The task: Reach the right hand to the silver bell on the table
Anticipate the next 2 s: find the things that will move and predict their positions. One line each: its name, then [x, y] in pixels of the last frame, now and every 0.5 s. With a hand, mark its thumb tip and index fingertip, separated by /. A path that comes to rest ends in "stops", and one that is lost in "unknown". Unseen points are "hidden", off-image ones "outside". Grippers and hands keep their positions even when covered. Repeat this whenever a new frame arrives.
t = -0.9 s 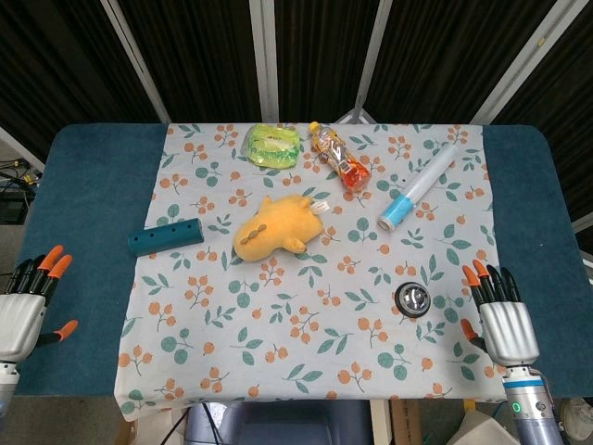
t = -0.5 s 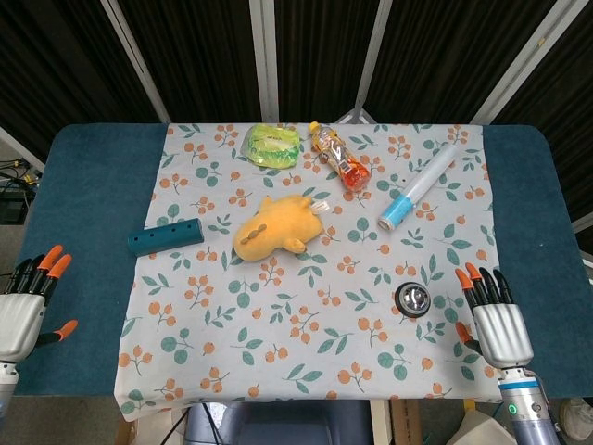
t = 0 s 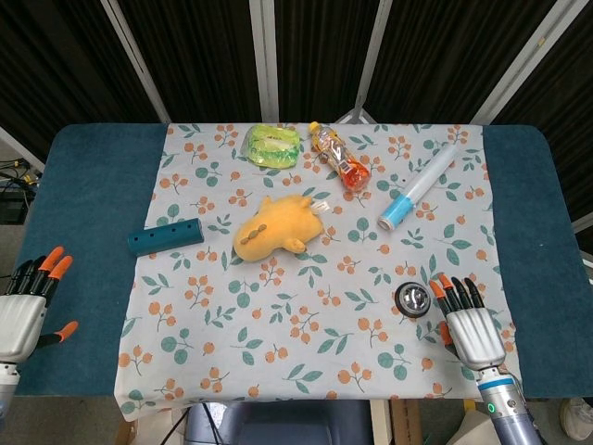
right robot hand: [442, 323]/[431, 282] [434, 319]/[420, 281] [435, 331]/[418, 289] [443, 323]/[435, 274] [448, 318]/[445, 265]

